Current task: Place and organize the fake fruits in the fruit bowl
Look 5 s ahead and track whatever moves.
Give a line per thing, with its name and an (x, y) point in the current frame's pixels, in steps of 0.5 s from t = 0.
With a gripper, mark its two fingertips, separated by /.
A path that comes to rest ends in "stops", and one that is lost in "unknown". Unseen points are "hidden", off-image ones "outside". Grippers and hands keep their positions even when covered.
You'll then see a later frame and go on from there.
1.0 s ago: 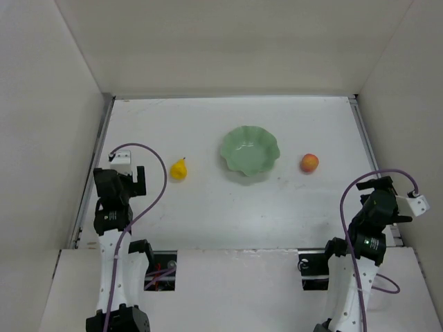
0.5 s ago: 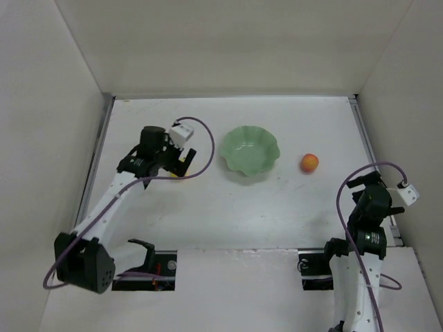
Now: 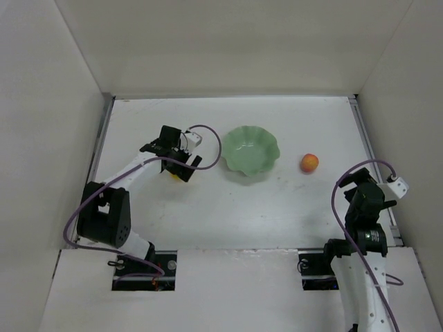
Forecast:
yellow pear: (179, 169) (179, 169) hidden hidden (248, 153) (248, 153) (248, 153) (248, 155) (247, 160) stops
red-orange peach: (309, 163) (309, 163) (309, 163) (309, 163) (309, 163) (309, 163) hidden (258, 143) (260, 150) stops
robot's left gripper: (171, 163)/(189, 176) (175, 167)/(185, 173) (242, 123)/(251, 133) (246, 139)/(260, 156) (179, 102)/(202, 115) (129, 141)/(155, 144) (123, 142)/(149, 142) (126, 145)/(151, 146) (123, 147)/(148, 144) (116, 157)/(139, 148) (117, 158)/(139, 148)
robot's right gripper: (349, 175)/(367, 194) (349, 175)/(367, 194) (329, 171)/(347, 187) (320, 167)/(337, 182) (304, 156)/(321, 169) (306, 155)/(316, 164) (272, 118)/(287, 122) (241, 138)/(262, 139) (285, 118)/(309, 124) (353, 159)/(371, 178) (340, 166)/(357, 184)

